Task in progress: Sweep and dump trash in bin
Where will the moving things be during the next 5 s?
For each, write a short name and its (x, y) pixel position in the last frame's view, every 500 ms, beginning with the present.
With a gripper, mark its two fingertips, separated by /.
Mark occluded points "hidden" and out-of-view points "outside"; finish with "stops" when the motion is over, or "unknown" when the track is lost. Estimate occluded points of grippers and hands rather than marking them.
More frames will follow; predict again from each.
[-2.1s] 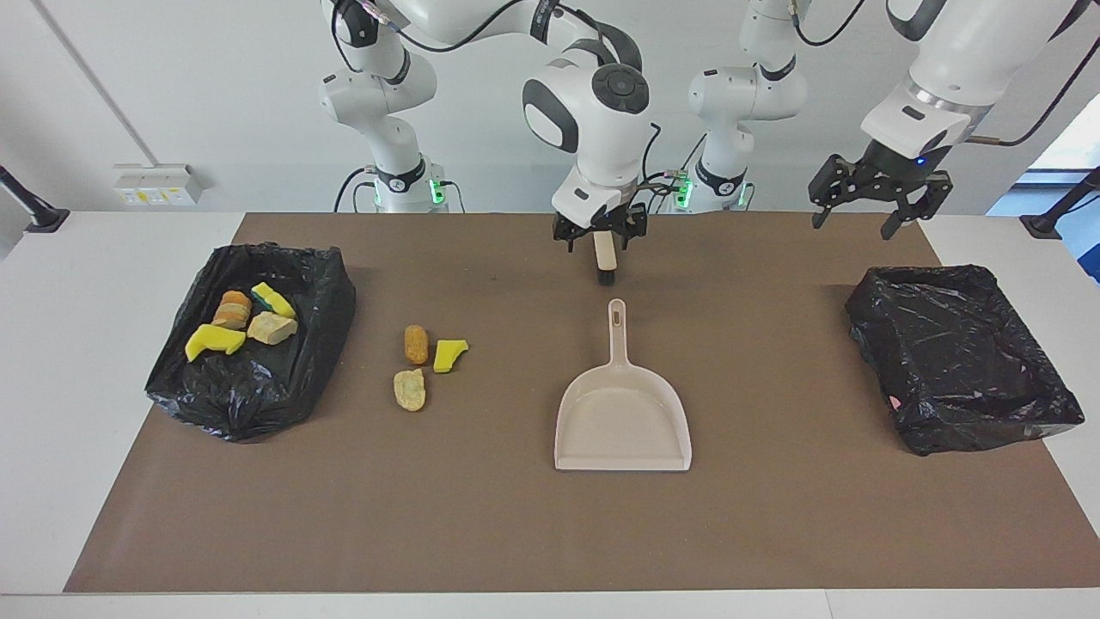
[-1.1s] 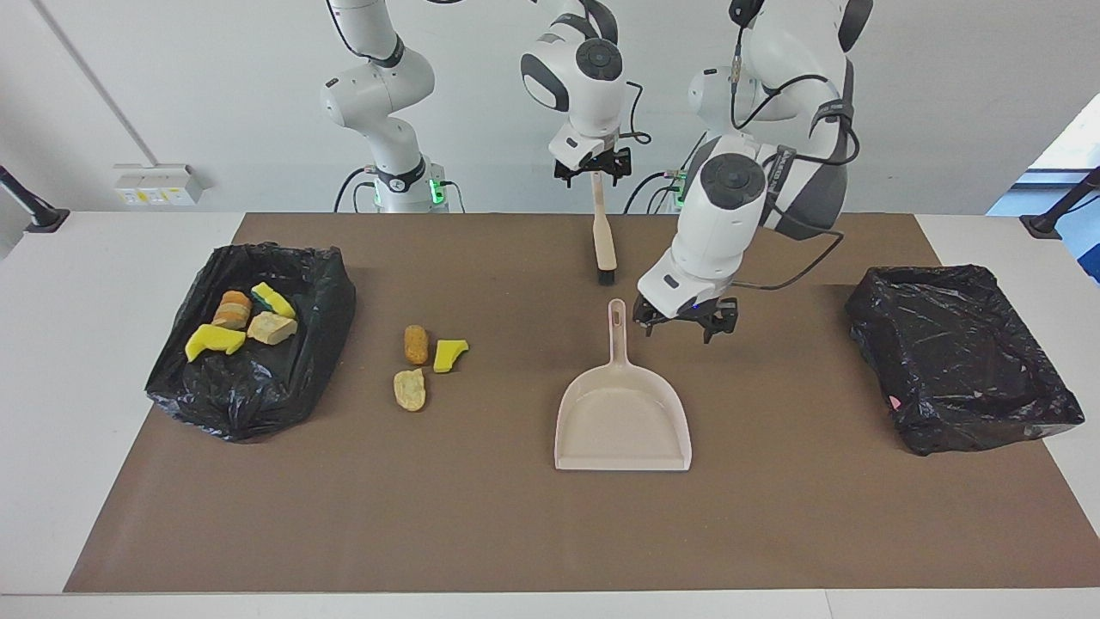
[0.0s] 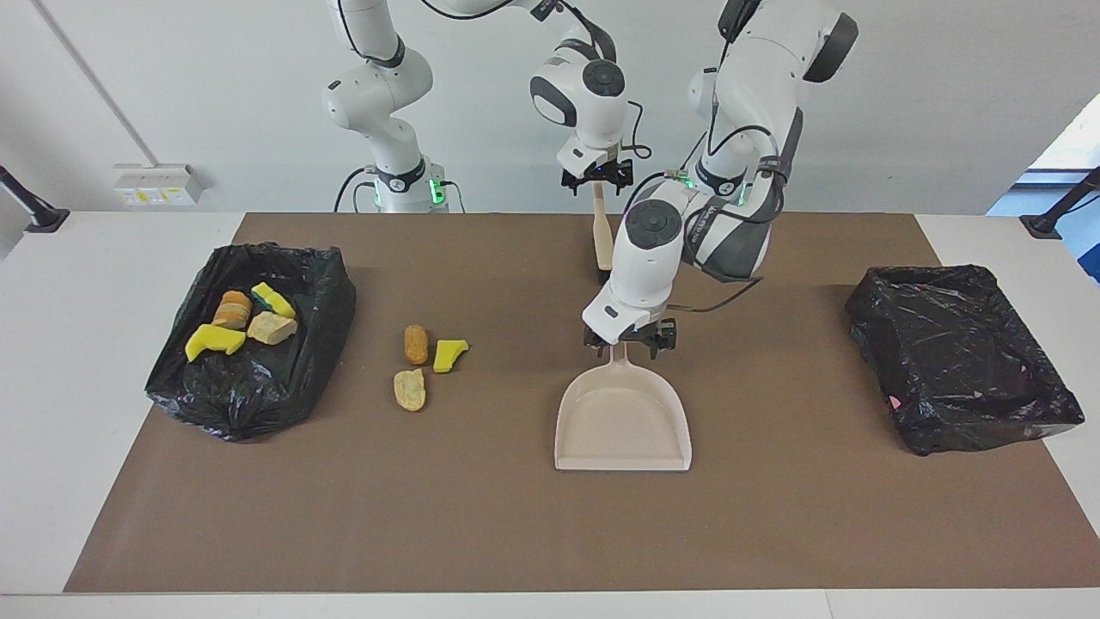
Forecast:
beige dustpan: (622, 406) (622, 406) (616, 413) (621, 413) (619, 398) (620, 385) (622, 376) (621, 374) (617, 365) stops
beige hand brush with black bristles: (603, 236) (603, 236) (600, 236) (595, 236) (563, 223) (488, 255) (418, 295) (381, 317) (415, 337) (473, 331) (524, 318)
yellow sponge piece: (449, 354) (449, 354) (449, 354) (449, 354) (449, 354) (449, 354) (449, 354) (449, 354) (459, 350) (505, 341) (596, 351)
brown bread roll: (416, 344) (416, 344) (416, 344) (416, 344) (416, 344) (416, 344) (416, 344) (416, 344) (430, 343) (476, 334) (534, 328)
pale croissant piece: (409, 389) (409, 389) (409, 389) (409, 389) (409, 389) (409, 389) (409, 389) (409, 389) (440, 382) (493, 372) (537, 372)
robot's left gripper: (595, 360)/(643, 361) (605, 363)/(632, 364) (614, 363)/(631, 365) (646, 361)/(662, 368) (661, 357)/(672, 369) (669, 355)/(675, 369) (667, 349)/(673, 364) (662, 346)/(666, 360) stops
robot's right gripper: (578, 195)/(616, 194) (584, 196)/(609, 196) (592, 197)/(603, 197) (591, 197)/(602, 197) (557, 179)/(569, 179) (486, 194)/(499, 194) (394, 248)/(408, 249) (361, 297)/(374, 297) (400, 300)/(413, 300) (468, 288)/(480, 287) (522, 271)/(534, 269)

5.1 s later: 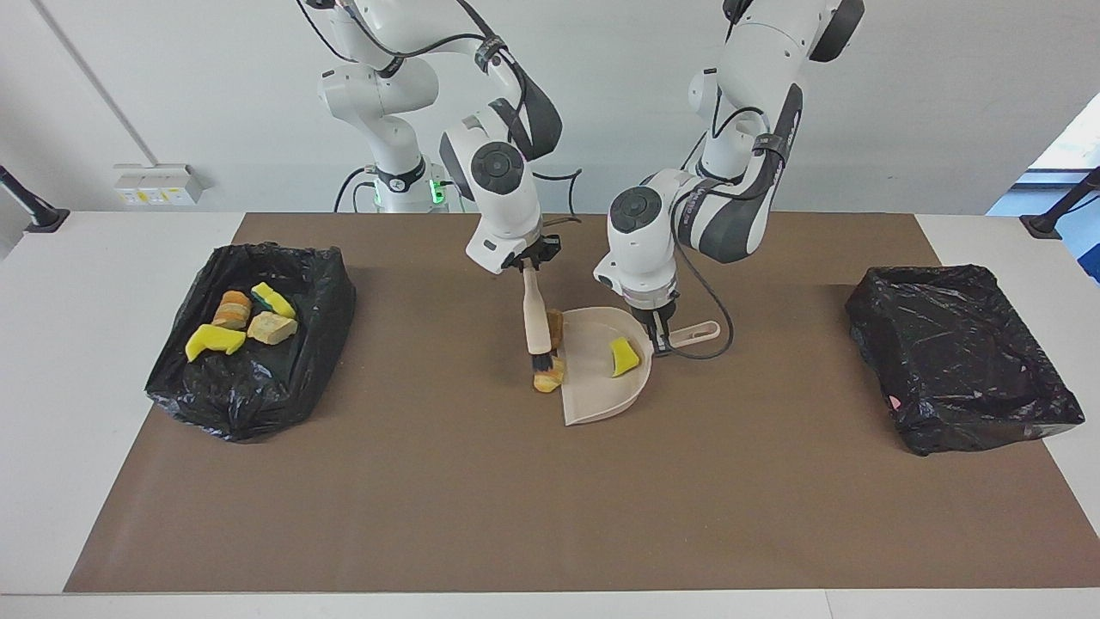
beige hand brush with black bristles: (536, 315) (482, 318) (481, 318) (506, 316) (532, 313) (561, 306) (526, 294) (517, 288) (542, 289) (558, 292) (535, 318)
brown bread roll: (550, 327) (530, 322) (519, 318) (533, 317) (548, 316) (547, 319) (551, 321) (553, 322) (568, 325) (582, 329) (583, 330)
robot's right gripper: (523, 269)/(535, 267) (472, 267)/(485, 266) (466, 269)/(479, 268) (513, 259)/(525, 259) (548, 263)/(560, 263) (573, 259)/(585, 259) (521, 241)/(534, 241) (510, 240)/(522, 241) (555, 244)/(566, 245) (570, 248)/(581, 249) (505, 275)/(517, 273)

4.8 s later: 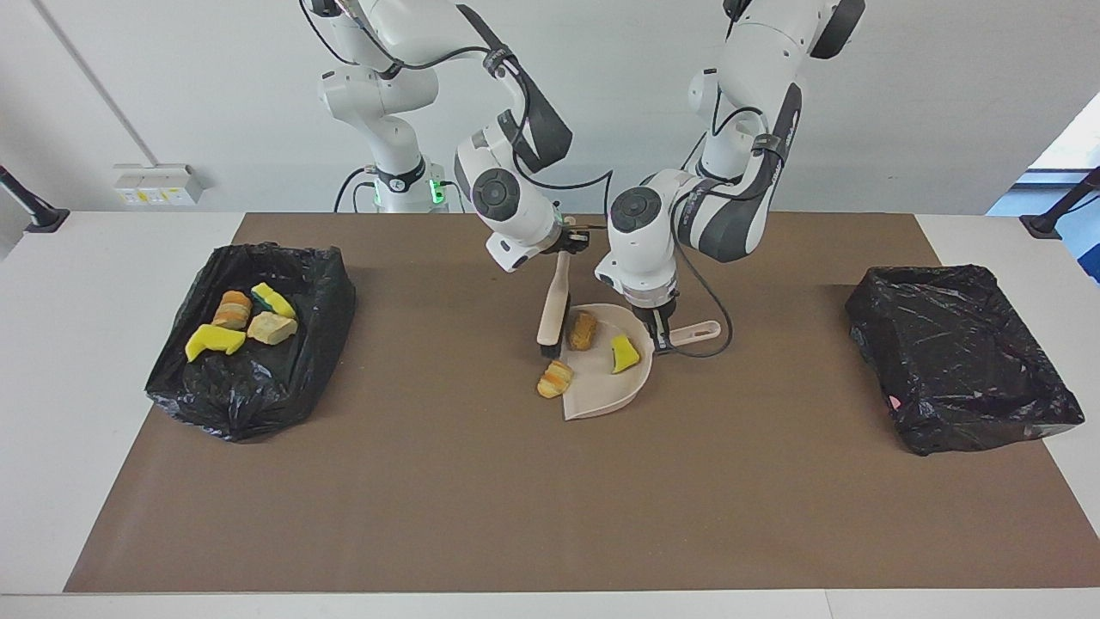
beige dustpan: (614, 356) (615, 356) (615, 356) (616, 356) (629, 354) (660, 351) (723, 353) (840, 341) (933, 326) (1008, 310) (1044, 302)
beige hand brush with black bristles: (557, 294) (509, 347) (546, 330) (558, 318) (531, 288) (530, 248) (542, 242) (552, 246) (555, 251) (552, 259) (550, 269)
yellow sponge piece: (624, 354) (626, 352) (626, 352) (628, 352) (641, 349) (674, 346) (738, 344) (850, 331) (942, 318) (1027, 303) (1055, 295)
brown bread roll: (583, 330) (583, 330) (591, 329) (598, 326) (613, 323) (644, 320) (699, 321) (802, 310) (890, 295) (971, 278) (1003, 270)
pale croissant piece: (553, 378) (553, 378) (577, 369) (593, 363) (609, 360) (642, 356) (708, 359) (826, 346) (917, 331) (991, 317) (1018, 309)
robot's left gripper: (659, 340)/(662, 354) (659, 338)/(664, 351) (660, 338)/(664, 351) (660, 337)/(664, 351) (671, 337)/(675, 351) (714, 328)/(719, 342) (773, 324)/(781, 337) (881, 307)/(895, 320) (1012, 289)/(1028, 301) outside outside
robot's right gripper: (537, 256)/(550, 255) (481, 299)/(494, 296) (520, 283)/(532, 279) (547, 267)/(559, 263) (513, 236)/(527, 235) (526, 194)/(539, 194) (537, 199)/(548, 199) (548, 204)/(559, 203) (547, 211)/(559, 211) (544, 221)/(555, 221) (544, 231)/(555, 230)

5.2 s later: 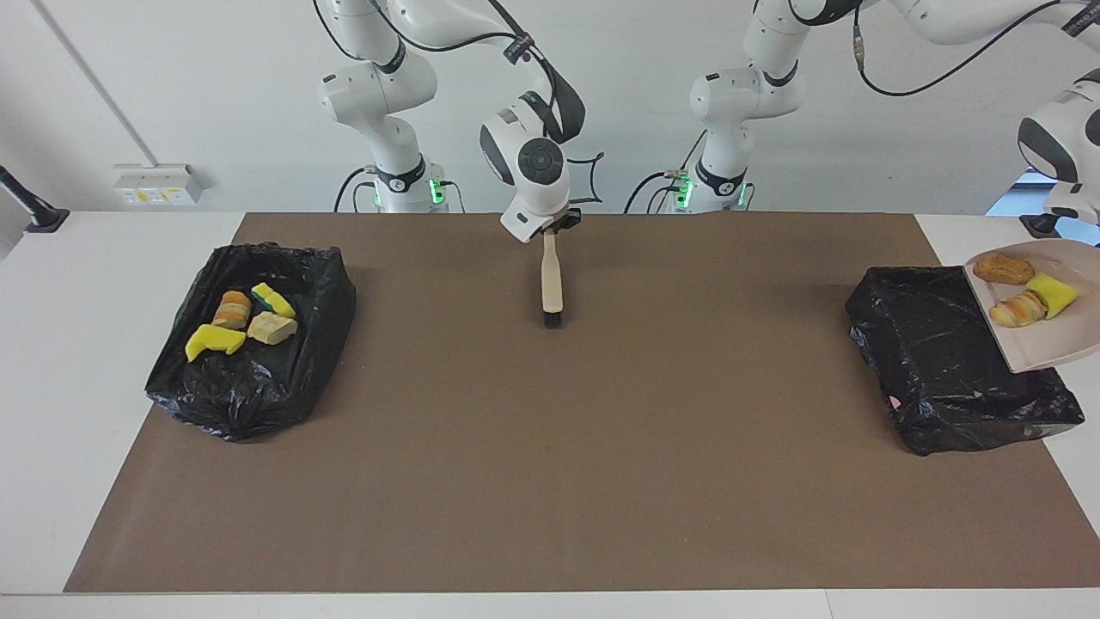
beige dustpan: (1048, 301) (1065, 286) (1078, 273) (1092, 265) (1077, 276) (994, 307) (879, 341) (785, 364) (726, 374) (672, 386) (631, 399)
yellow sponge piece: (1052, 294) (1017, 310) (983, 327) stops
brown bread roll: (1002, 268) (948, 278) (907, 285) (907, 285) (907, 285) hidden hidden (907, 285) stops
pale croissant piece: (1017, 308) (980, 318) (947, 326) (947, 325) (947, 325) hidden hidden (947, 325) stops
robot's left gripper: outside outside outside outside outside (1080, 269)/(1094, 285) (936, 289)/(952, 303) (810, 310)/(827, 321) (727, 319)/(744, 326) (668, 327)/(686, 332) (628, 344)/(646, 347)
robot's right gripper: (547, 230)/(558, 229) (549, 230)/(561, 229) (536, 230)/(575, 227) (538, 243)/(579, 241) (483, 287)/(530, 288) (428, 302)/(480, 307) (350, 266)/(408, 271) (262, 209)/(326, 216) (196, 180)/(261, 187) (212, 193)/(274, 198) (215, 202)/(277, 206)

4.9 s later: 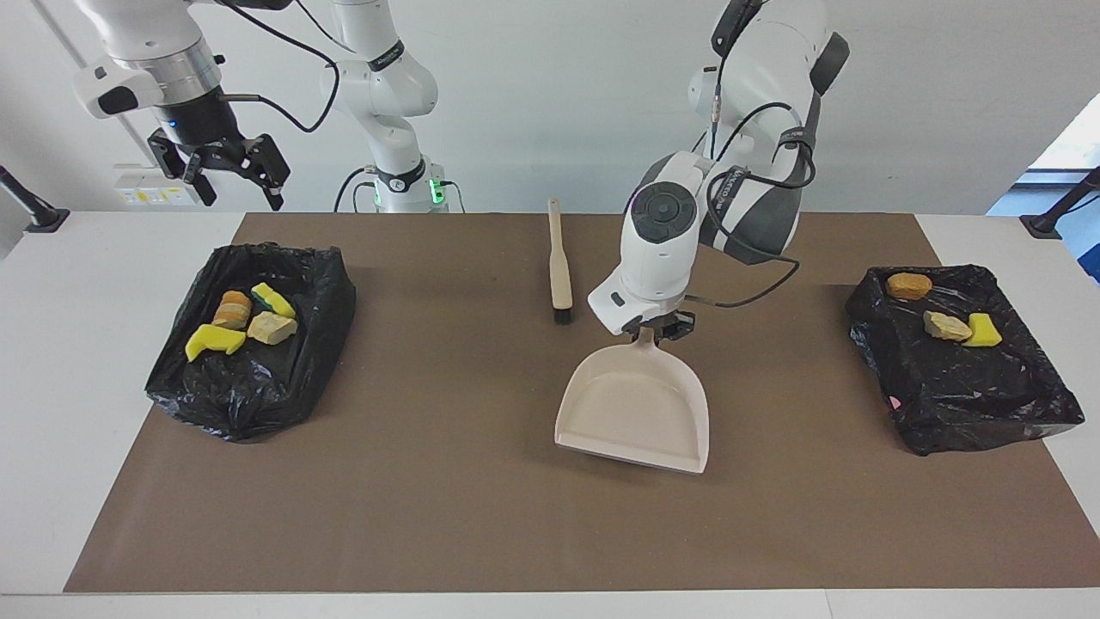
beige dustpan: (636, 395) (602, 409) (568, 414) (560, 414) stops
robot's left gripper: (635, 341)/(653, 344) (594, 361)/(611, 362) (565, 365)/(582, 366) (555, 364)/(572, 366) (555, 364)/(572, 365) (556, 355)/(606, 357) (631, 339)/(683, 335) (701, 300)/(755, 299) (774, 241)/(830, 242) (839, 181)/(903, 184) (845, 193)/(910, 198)

